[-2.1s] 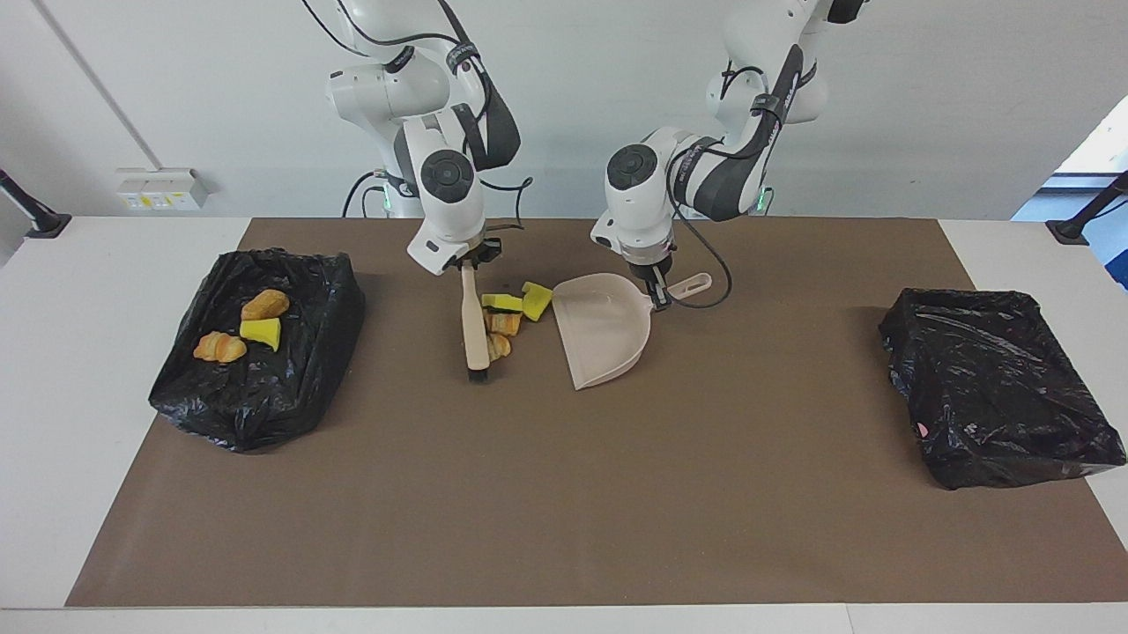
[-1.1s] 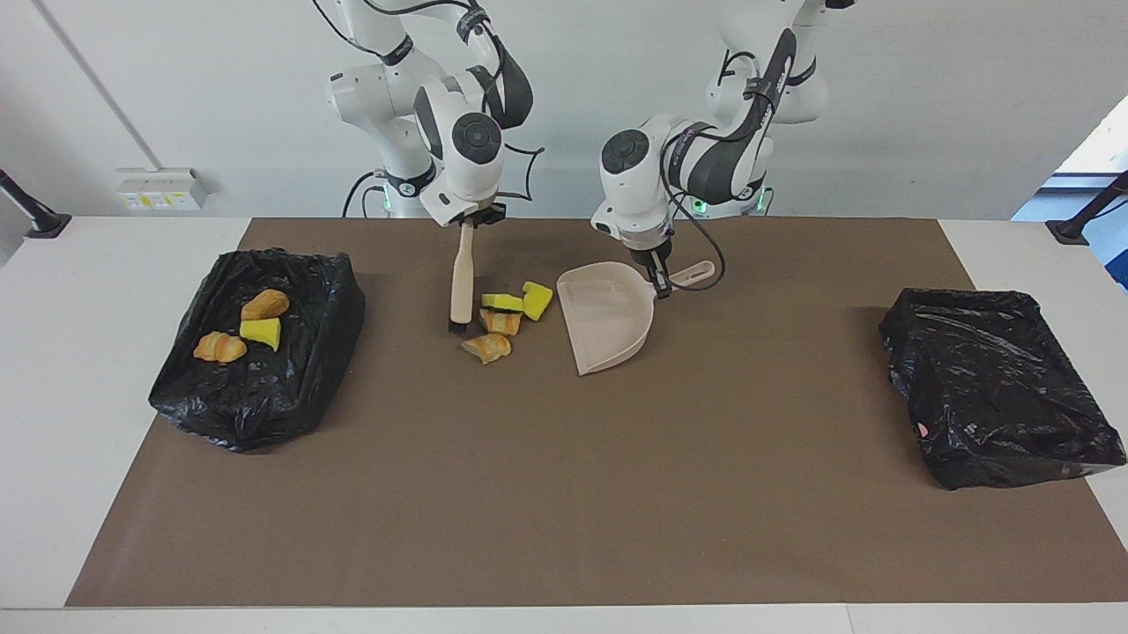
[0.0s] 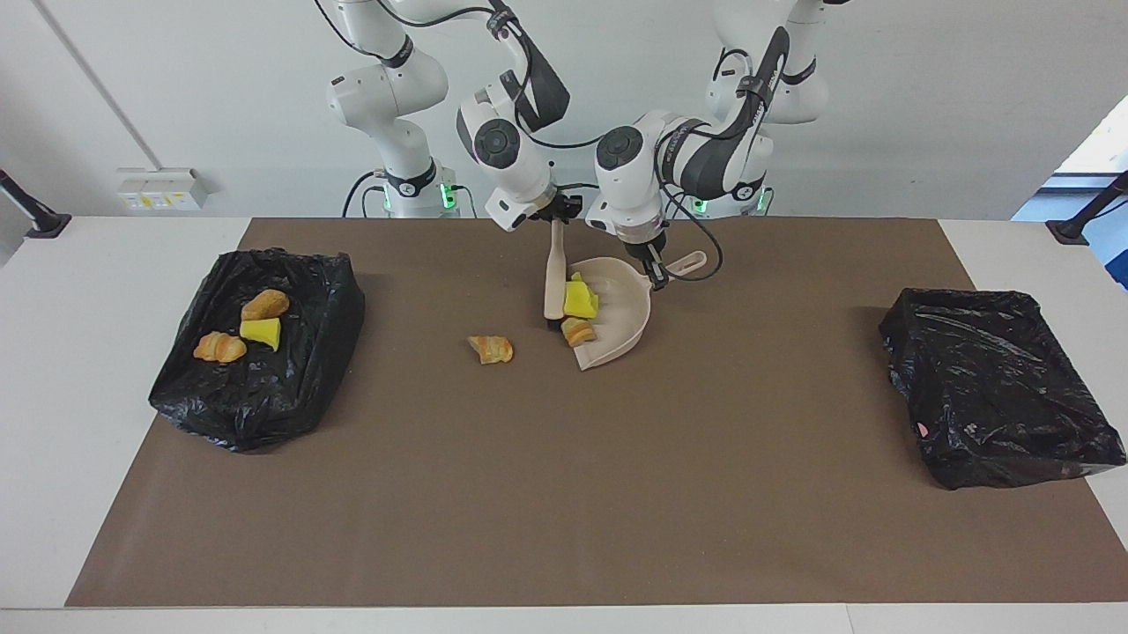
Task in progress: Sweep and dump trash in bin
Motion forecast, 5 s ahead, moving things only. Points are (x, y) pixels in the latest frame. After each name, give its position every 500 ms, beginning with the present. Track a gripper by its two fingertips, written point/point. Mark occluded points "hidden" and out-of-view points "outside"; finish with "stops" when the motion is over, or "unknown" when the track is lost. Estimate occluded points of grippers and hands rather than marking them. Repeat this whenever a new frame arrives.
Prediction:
beige hand brush: (555, 275) (570, 263) (524, 278) (455, 321) (479, 327) (545, 305) (573, 292) (561, 298) (542, 296) (532, 291) (577, 273)
beige dustpan: (606, 308) (606, 308) (606, 308) (606, 310) (606, 310) (606, 310) (606, 310) (612, 311) (638, 316) (701, 315) (816, 305)
small yellow sponge piece: (575, 296) (591, 294) (592, 294) (592, 294) (592, 294) (594, 294) (599, 293) (601, 295) (626, 300) (687, 296) (795, 283)
large yellow sponge piece: (582, 301) (600, 304) (599, 305) (599, 305) (599, 305) (604, 303) (612, 301) (613, 304) (639, 310) (703, 310) (822, 294)
golden croissant piece: (578, 329) (595, 334) (596, 335) (596, 336) (596, 336) (616, 329) (623, 328) (625, 329) (651, 336) (714, 340) (836, 328)
pale croissant piece: (490, 349) (490, 349) (490, 349) (490, 349) (507, 346) (574, 324) (595, 317) (593, 320) (616, 325) (678, 324) (793, 314)
robot's left gripper: (652, 277)/(658, 289) (652, 278)/(658, 289) (652, 278)/(658, 290) (651, 280)/(657, 291) (651, 280)/(657, 291) (652, 281)/(658, 292) (652, 281)/(658, 292) (657, 284)/(662, 296) (671, 291)/(675, 303) (755, 294)/(761, 307) (881, 278)/(890, 291)
robot's right gripper: (554, 221)/(566, 220) (565, 204)/(577, 202) (509, 222)/(521, 221) (432, 266)/(445, 264) (455, 274)/(467, 272) (531, 252)/(542, 249) (557, 237)/(568, 234) (542, 246)/(553, 243) (524, 245)/(537, 243) (523, 234)/(536, 233) (567, 220)/(579, 220)

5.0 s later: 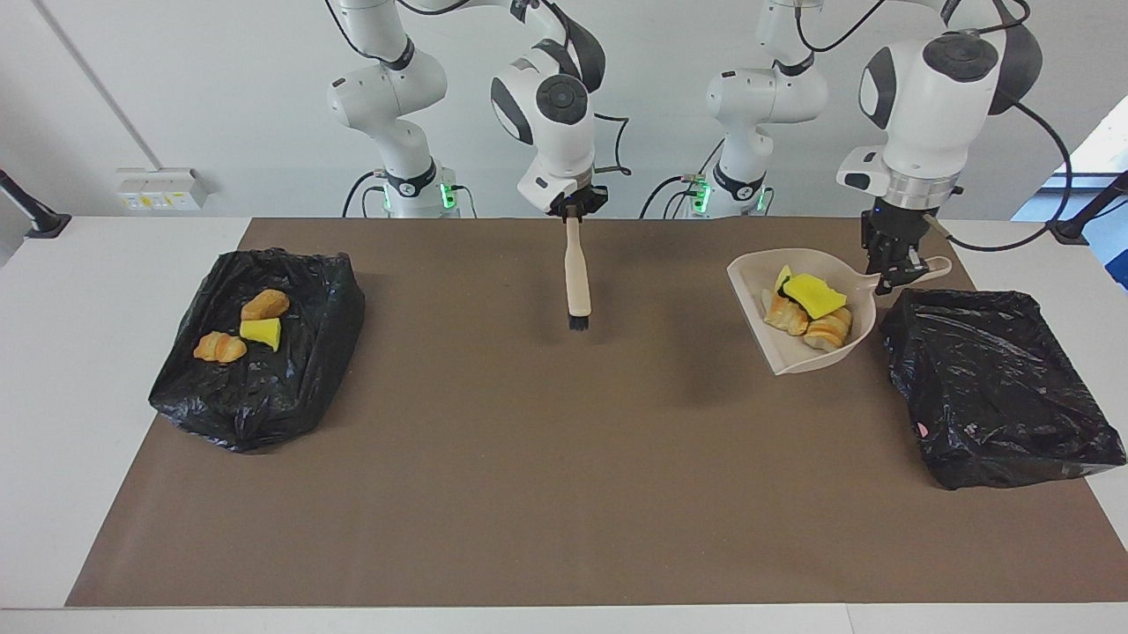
beige dustpan: (809, 305) (928, 308) (1029, 323) (1056, 348) (1079, 338) (1090, 324) (1031, 345) (891, 378) (773, 402) (691, 412) (628, 418)
small yellow sponge piece: (788, 284) (898, 282) (997, 297) (1023, 334) (957, 380) (969, 414) stops
large yellow sponge piece: (814, 294) (936, 296) (1035, 312) (1043, 342) (988, 344) (1011, 352) stops
golden croissant piece: (828, 328) (954, 333) (1055, 347) (1065, 375) (996, 388) stops
pale croissant piece: (786, 313) (903, 317) (1001, 331) (1013, 358) (950, 365) stops
robot's left gripper: (874, 278)/(884, 292) (996, 273)/(1011, 286) (1111, 286)/(1126, 301) outside outside outside (1113, 293)/outside (958, 329)/(974, 342) (784, 346)/(800, 355) (700, 351)/(717, 355) (628, 358)/(646, 360)
robot's right gripper: (566, 220)/(578, 219) (572, 230)/(584, 229) (571, 232)/(582, 232) (571, 235)/(583, 235) (560, 234)/(600, 232) (559, 245)/(602, 243) (505, 280)/(552, 283) (448, 287)/(501, 296) (389, 269)/(449, 279) (318, 233)/(381, 247) (253, 181)/(309, 198)

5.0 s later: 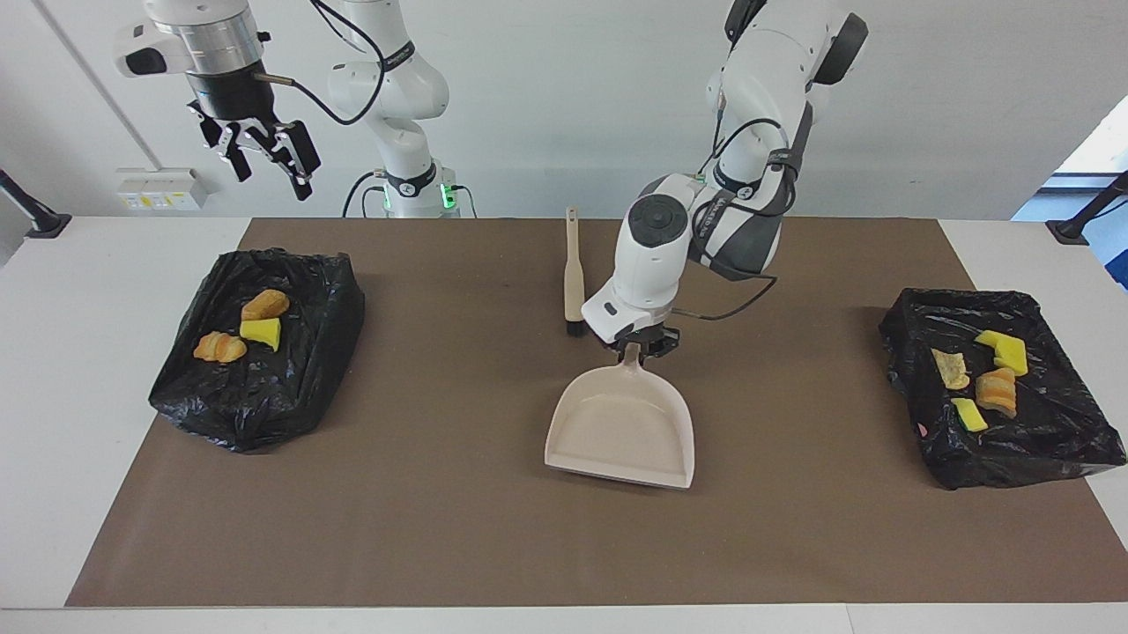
beige dustpan: (622, 419) (597, 437) (593, 442) stops
robot's left gripper: (622, 359)/(639, 362) (585, 380)/(602, 380) (577, 384)/(594, 384) (573, 385)/(590, 384) (570, 386)/(594, 385) (566, 384)/(617, 380) (647, 358)/(701, 354) (740, 329)/(798, 329) (806, 288)/(869, 290) (865, 244)/(931, 249) (865, 220)/(932, 227)
robot's right gripper: (247, 179)/(304, 196) (204, 182)/(267, 191) (225, 185)/(289, 191) (229, 185)/(294, 191) (229, 186)/(293, 191) (234, 185)/(299, 189) (233, 185)/(298, 189) (237, 196)/(301, 200) (248, 199)/(312, 202) stops

